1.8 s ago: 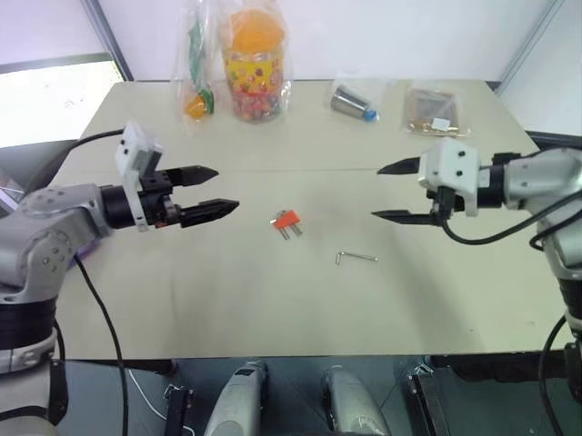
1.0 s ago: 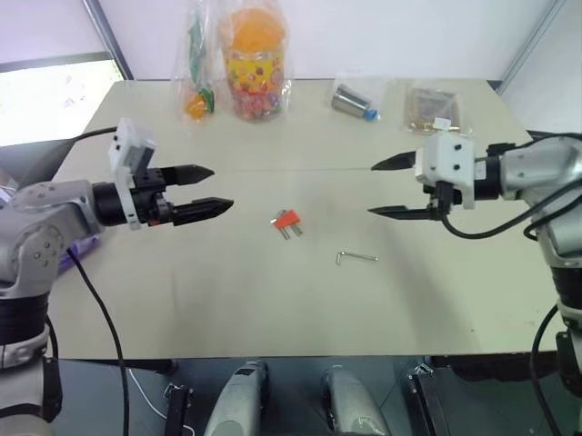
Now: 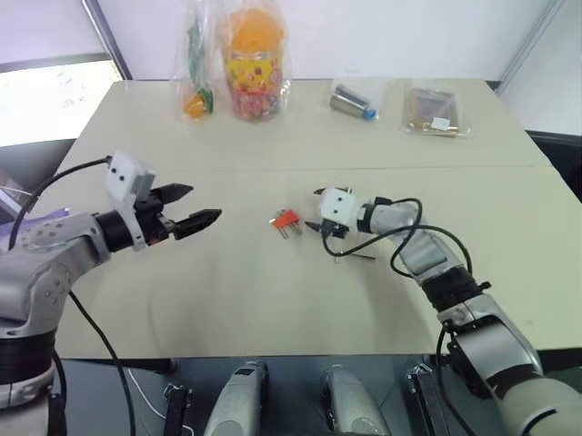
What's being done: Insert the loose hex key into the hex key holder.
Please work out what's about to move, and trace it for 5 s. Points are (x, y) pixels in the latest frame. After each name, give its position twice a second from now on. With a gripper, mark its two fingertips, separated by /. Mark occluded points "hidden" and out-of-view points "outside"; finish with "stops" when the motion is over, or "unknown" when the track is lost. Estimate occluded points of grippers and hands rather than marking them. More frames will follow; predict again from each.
orange hex key holder: (286, 222) (277, 223) (269, 224) (262, 225) (260, 225) (263, 209) (272, 170) (280, 130) (282, 148) (282, 156) (283, 158)
left gripper: (194, 187)/(222, 211) (195, 193)/(224, 215) (195, 192)/(224, 215) (195, 191)/(225, 213) (195, 189)/(226, 211) (202, 177)/(233, 199) (224, 150)/(250, 172) (246, 124)/(268, 145) (264, 132)/(284, 157) (275, 141)/(286, 156) (280, 146)/(285, 152)
right gripper: (313, 192)/(305, 223) (294, 201)/(285, 230) (283, 206)/(273, 235) (275, 210)/(264, 236) (273, 212)/(261, 235) (276, 198)/(266, 218) (283, 157)/(280, 179) (291, 115)/(293, 139) (291, 132)/(294, 156) (289, 141)/(294, 164) (290, 143)/(295, 164)

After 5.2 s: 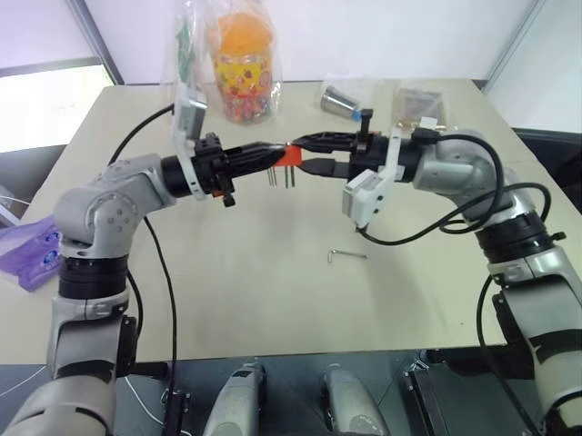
orange hex key holder: (284, 158) (280, 155) (276, 151) (271, 145) (269, 143) (268, 140) (279, 127) (286, 122) (286, 122) (295, 125) (294, 125)
silver hex key: (345, 254) (345, 254) (345, 254) (345, 254) (344, 248) (341, 216) (339, 91) (321, 61) (307, 67) (305, 65) (309, 70)
left gripper: (281, 146)/(286, 152) (279, 142)/(283, 149) (275, 139)/(280, 145) (271, 134)/(276, 140) (269, 132)/(274, 138) (268, 129)/(273, 135) (278, 116)/(284, 121) (285, 110)/(290, 115) (286, 110)/(291, 115) (295, 114)/(300, 120) (294, 114)/(299, 120)
right gripper: (291, 143)/(296, 164) (308, 165)/(310, 194) (327, 195)/(328, 231) (336, 218)/(335, 258) (335, 222)/(334, 254) (330, 203)/(329, 212) (342, 69)/(338, 74) (326, 34)/(320, 39) (312, 37)/(306, 44) (308, 35)/(303, 42) (312, 41)/(306, 47)

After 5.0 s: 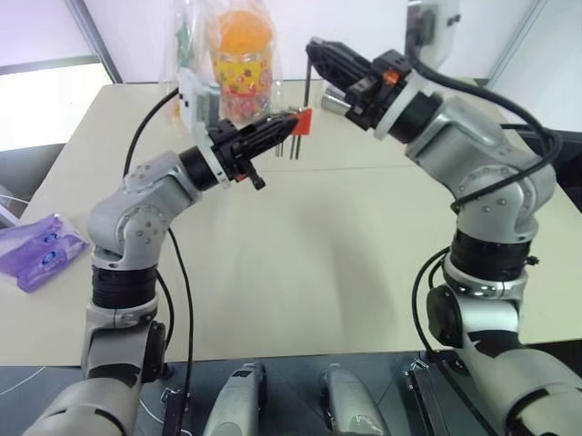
orange hex key holder: (294, 125) (293, 125) (292, 126) (293, 126) (293, 126) (293, 126) (295, 131) (307, 154) (319, 178) (330, 209) (330, 229)
silver hex key: (309, 70) (310, 70) (310, 74) (307, 74) (307, 75) (311, 74) (312, 84) (320, 129) (329, 174) (337, 214) (338, 233)
left gripper: (294, 114)/(299, 120) (292, 114)/(297, 120) (292, 114)/(297, 120) (292, 114)/(297, 120) (292, 114)/(298, 120) (293, 114)/(298, 119) (295, 118)/(300, 124) (305, 143)/(310, 147) (315, 167)/(321, 171) (316, 191)/(324, 195) (291, 191)/(308, 196)
right gripper: (312, 41)/(306, 47) (313, 41)/(307, 47) (313, 46)/(307, 53) (310, 45)/(305, 52) (309, 47)/(303, 53) (314, 46)/(308, 53) (319, 52)/(311, 60) (350, 83)/(331, 98) (381, 114)/(351, 136) (398, 133)/(362, 158) (396, 145)/(361, 172)

